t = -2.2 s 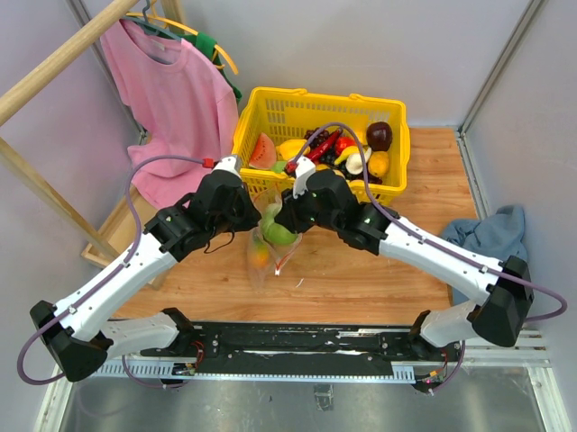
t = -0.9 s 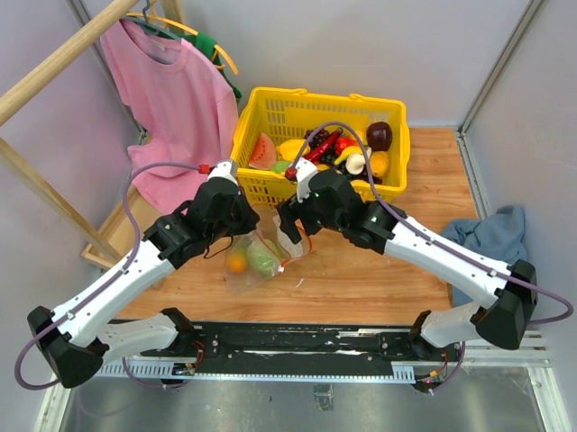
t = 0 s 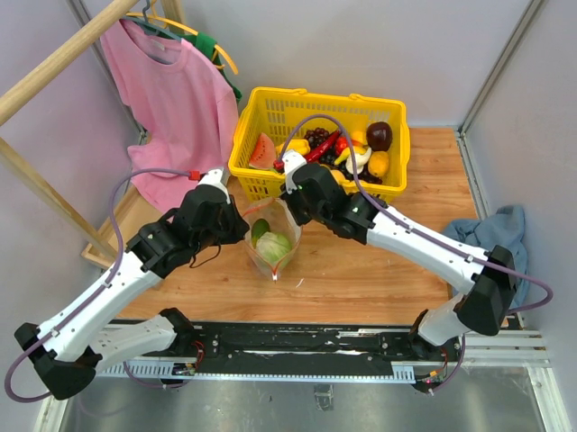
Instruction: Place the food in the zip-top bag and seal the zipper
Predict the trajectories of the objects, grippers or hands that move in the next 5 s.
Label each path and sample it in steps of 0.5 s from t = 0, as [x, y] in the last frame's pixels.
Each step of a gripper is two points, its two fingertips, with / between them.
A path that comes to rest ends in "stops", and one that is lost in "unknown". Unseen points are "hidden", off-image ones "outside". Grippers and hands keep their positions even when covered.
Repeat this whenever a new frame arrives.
green cabbage: [273, 248] [267, 251] [259, 255] stops
orange-green mango: [261, 234] [255, 235] [248, 236] stops
white garlic: [357, 162] hidden hidden [357, 163] [357, 163] [357, 166] [358, 169] [359, 172] [349, 179] [332, 189] [315, 199]
bright red fruit: [345, 146] hidden hidden [341, 144] [333, 142] [329, 141] stops
robot's left gripper: [247, 225]/[247, 225] [252, 216]/[252, 216] [255, 214]/[255, 214] [259, 214]/[259, 214] stops
robot's right gripper: [289, 206]/[290, 206] [287, 200]/[302, 186] [337, 160]/[361, 151] [352, 156]/[374, 155] [343, 157]/[367, 157] [345, 159]/[361, 156] [356, 151]/[360, 150] [351, 163]/[360, 161] [359, 150]/[361, 150] [351, 146]/[353, 146] [315, 174]/[316, 173]

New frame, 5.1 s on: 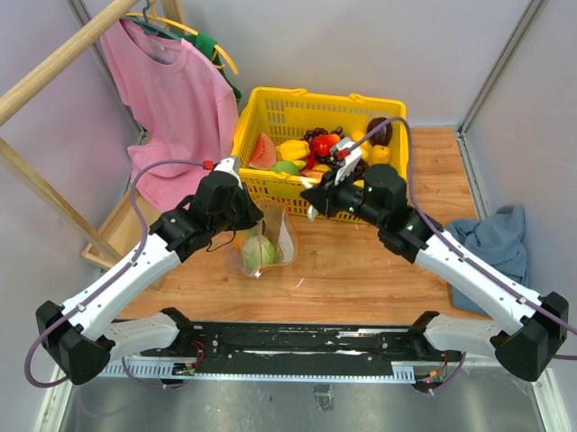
green cabbage: [258, 253] [258, 254] [258, 255] [258, 256] [257, 257] [262, 255] [273, 251] [276, 253] [277, 255] [269, 258] [262, 261]
orange-green mango: [247, 236] [245, 238] [242, 241] [239, 244] [237, 248] [242, 249] [254, 247] [257, 243] [258, 241] [251, 244] [244, 247]
white garlic: [310, 202] [293, 216] [281, 227] [273, 235] [270, 238] [270, 237] [274, 228] [271, 227] [268, 227] [264, 229] [260, 232]
robot's left gripper: [261, 213]/[261, 213] [261, 214]/[261, 214] [263, 218]/[263, 218] [264, 220]/[264, 220] [262, 220]/[262, 220] [261, 220]/[261, 220] [254, 224]/[254, 224] [253, 227]/[253, 227] [243, 222]/[243, 222] [243, 221]/[243, 221] [246, 217]/[246, 217]
robot's right gripper: [302, 192]/[303, 191] [268, 223]/[269, 221] [270, 227]/[271, 226] [258, 219]/[267, 212] [270, 217]/[285, 206] [292, 237]/[298, 232] [287, 212]/[287, 212] [296, 205]/[297, 204] [302, 207]/[303, 207] [292, 215]/[297, 210] [317, 174]/[334, 164]

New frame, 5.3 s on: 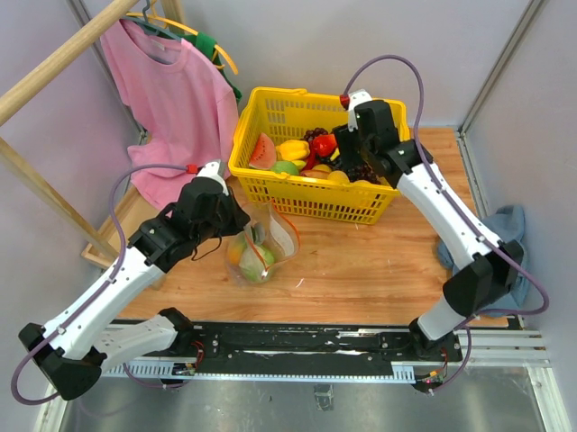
orange fruit: hidden hidden hidden hidden hidden [294, 210] [284, 221] [270, 240] [272, 247] [275, 254] [273, 257]
yellow banana: [350, 150] [351, 151] [353, 153] [360, 157] hidden [363, 159] stops
robot's right gripper: [346, 154]/[368, 146] [364, 160]/[387, 151] [369, 164]/[388, 155] [371, 150]/[392, 143] [351, 154]/[374, 147] [300, 197]/[317, 185] [264, 223]/[277, 208] [257, 227]/[275, 208] [271, 219]/[294, 201] [289, 240]/[297, 234] [287, 218]/[287, 218]

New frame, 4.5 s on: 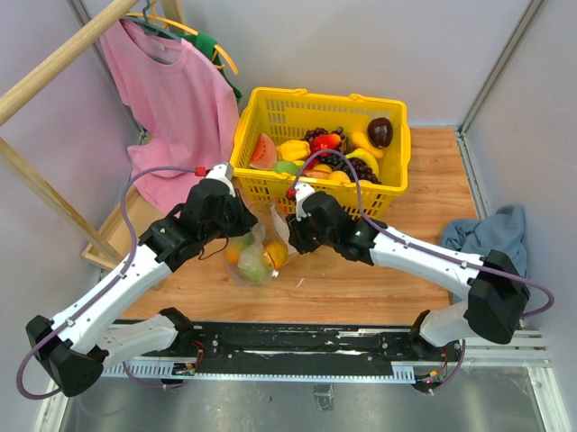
green cabbage: [255, 264] [259, 262] [263, 260] [266, 259] [263, 258] stops
orange fruit: [275, 255] [273, 257] [271, 259] [269, 262] [265, 261] stops
robot's left gripper: [255, 218]/[255, 218] [253, 221]/[253, 221] [253, 231]/[254, 231] [249, 228]/[249, 228] [241, 222]/[241, 222] [244, 218]/[244, 218] [248, 217]/[248, 217] stops
robot's right gripper: [290, 241]/[296, 236] [287, 217]/[287, 217] [294, 210]/[295, 209] [297, 212]/[299, 211] [295, 207]/[311, 193] [338, 152]/[366, 139] [365, 131]/[395, 120] [365, 131]/[392, 122] [371, 128]/[394, 120] [343, 137]/[369, 128] [281, 187]/[301, 170]

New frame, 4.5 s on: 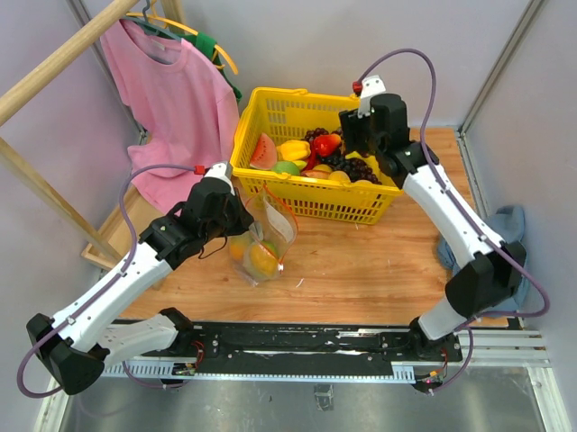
clear zip-top bag: [261, 236] [262, 239] [263, 241] [263, 241] [263, 241] [264, 241] [272, 239] [279, 235] [273, 233] [268, 235] [263, 235]
green cabbage: [260, 259] [260, 259] [260, 259] [260, 259] [260, 259] [260, 259] [276, 257] [291, 254] [273, 255] [265, 257] [258, 259]
orange-green mango: [241, 245] [243, 243] [245, 241] [244, 242] [243, 243] [243, 243] [259, 244] [275, 245] [262, 243] [255, 242] [243, 241]
orange fruit: [263, 258] [263, 259] [262, 260] [262, 261] [261, 262] [262, 262] [274, 260] [285, 257] [274, 257] [268, 256] [263, 256]
dark red apple: hidden hidden [270, 208] [270, 224] [273, 239] [275, 240] [279, 234] [273, 225] [255, 226] stops
robot's left gripper: [252, 217]/[252, 217] [251, 217]/[251, 217] [250, 217]/[250, 217] [251, 218]/[251, 218] [252, 219]/[252, 219] [252, 219]/[252, 219] [251, 221]/[252, 221] [259, 234]/[259, 234] [246, 219]/[246, 219] [242, 221]/[242, 221] [240, 218]/[240, 218]
robot's right gripper: [348, 133]/[375, 125] [285, 182]/[307, 166] [256, 214]/[272, 196] [249, 219]/[267, 198] [256, 218]/[277, 199] [288, 229]/[305, 219] [297, 234]/[297, 234] [299, 218]/[299, 218] [305, 214]/[306, 214] [294, 218]/[300, 213] [309, 188]/[326, 177]

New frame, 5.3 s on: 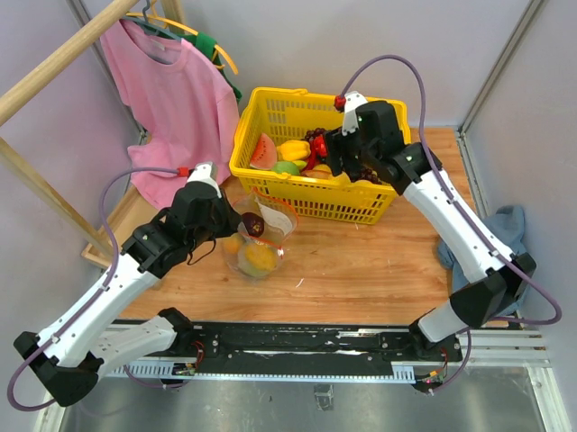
clear zip-top bag: [260, 235] [260, 235] [260, 235] [260, 235] [260, 235] [261, 238] [262, 240] [264, 242] [265, 241] [269, 239] [277, 237]
green cabbage: [255, 260] [255, 260] [255, 260] [255, 260] [255, 260] [255, 260] [255, 260] [256, 260] [256, 260] [267, 259] [288, 256]
orange-green mango: [237, 240] [237, 240] [237, 240] [237, 240] [237, 240] [239, 240] [241, 239] [242, 239] [242, 239] [253, 240] [272, 244]
orange fruit: [261, 256] [261, 257] [261, 258] [263, 259] [264, 259] [265, 260] [266, 260] [272, 261] [274, 261] [280, 260] [290, 259]
dark red apple: [252, 224] [252, 225] [252, 225] [254, 225] [255, 225] [257, 224] [259, 224] [261, 224] [262, 225] [266, 226] [272, 225]
small yellow peach: [338, 180] [338, 180] hidden hidden hidden hidden hidden [282, 229] [281, 235] [279, 238] [277, 240]
robot's left gripper: [240, 216]/[240, 216] [242, 217]/[242, 217] [245, 217]/[245, 217] [248, 217]/[248, 217] [249, 218]/[249, 218] [251, 219]/[251, 219] [254, 219]/[254, 219] stops
robot's right gripper: [329, 161]/[351, 152] [329, 176]/[353, 167] [326, 192]/[349, 183] [335, 185]/[352, 178] [342, 166]/[361, 160] [307, 180]/[323, 168] [271, 224]/[278, 203] [264, 241]/[271, 217] [269, 228]/[283, 201] [291, 226]/[301, 218] [286, 221]/[287, 221]

